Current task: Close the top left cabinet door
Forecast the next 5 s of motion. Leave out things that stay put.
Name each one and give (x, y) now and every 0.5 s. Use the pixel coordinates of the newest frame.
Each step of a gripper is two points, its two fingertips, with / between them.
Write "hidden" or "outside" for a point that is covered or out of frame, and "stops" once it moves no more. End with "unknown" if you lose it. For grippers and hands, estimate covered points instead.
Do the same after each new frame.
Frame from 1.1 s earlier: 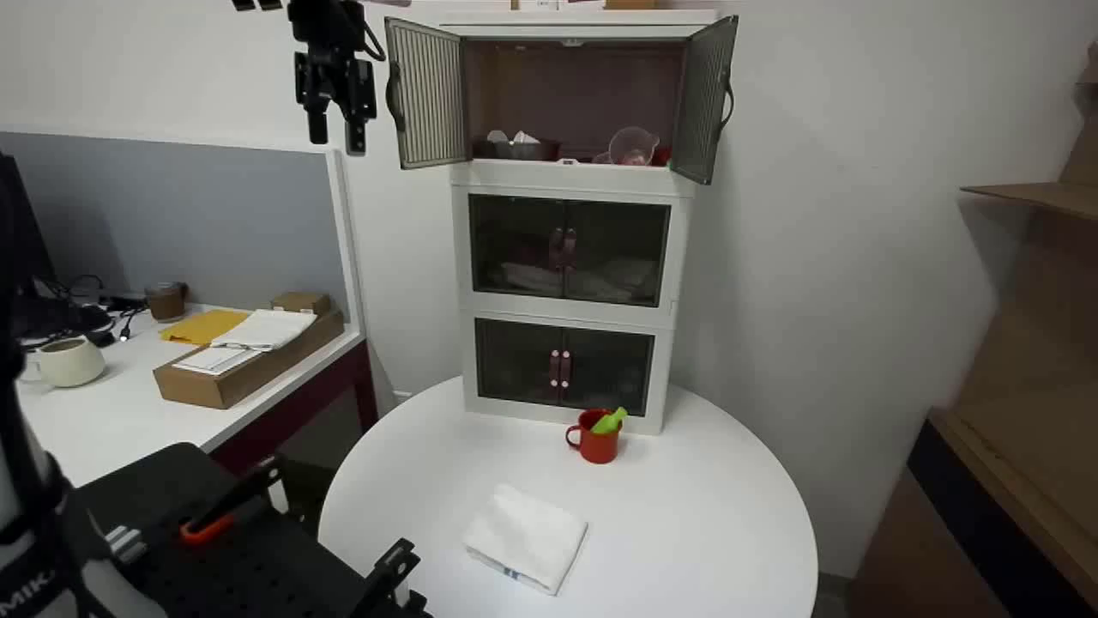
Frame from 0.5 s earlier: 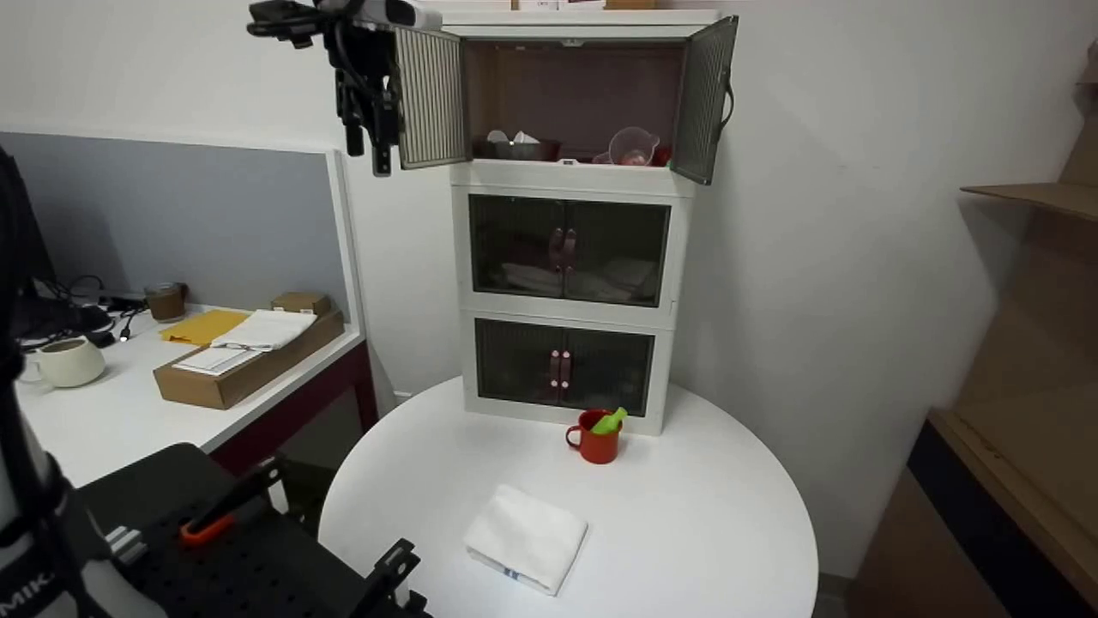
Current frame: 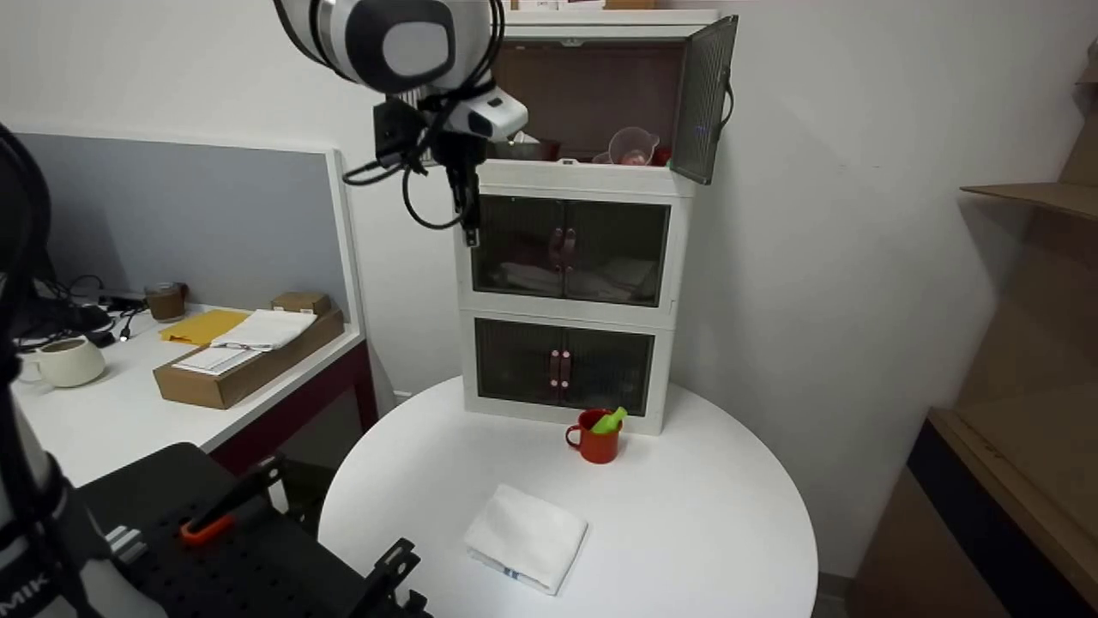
ribbed dark cabinet door: (427, 94) (427, 94) (427, 94) (427, 94) (427, 94) (427, 94) (428, 94) (429, 94) (458, 96) (501, 99) (515, 101)
gripper: (471, 244)/(462, 212) (509, 316)/(510, 282) (498, 276)/(499, 243) (474, 157)/(472, 123) (417, 35)/outside (380, 50)/(367, 11) (399, 58)/(378, 30) (416, 55)/(389, 27) (451, 64)/(428, 38) (489, 33)/outside (487, 55)/(480, 11)

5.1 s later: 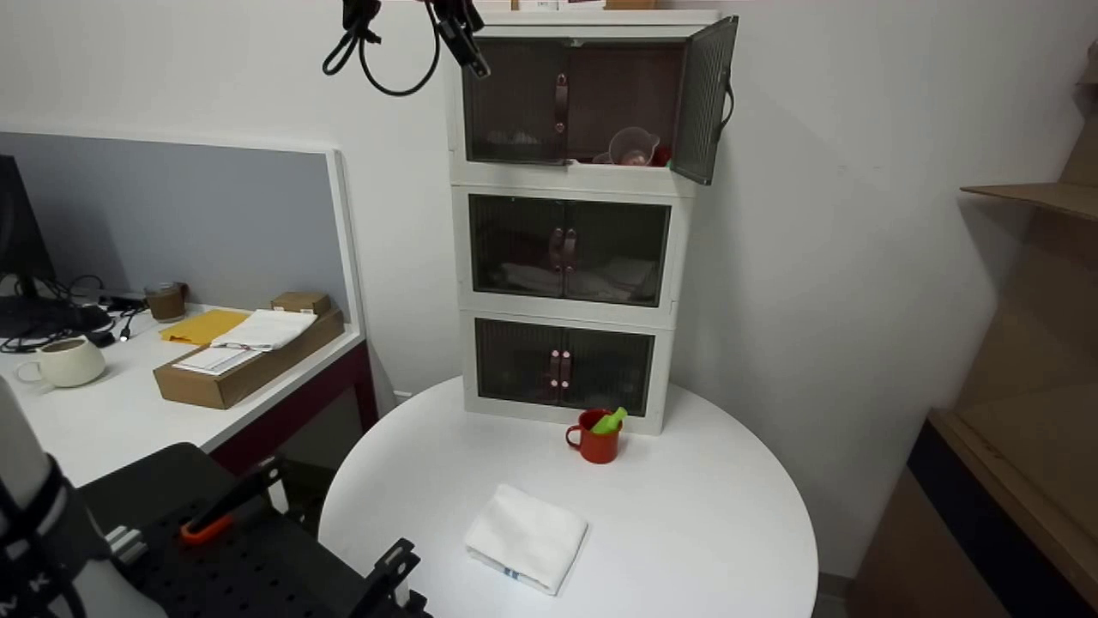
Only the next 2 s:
gripper: (484, 72)/(477, 29) (450, 142)/(448, 103) (477, 208)/(474, 177) (454, 297)/(443, 275) (409, 329)/(380, 318)

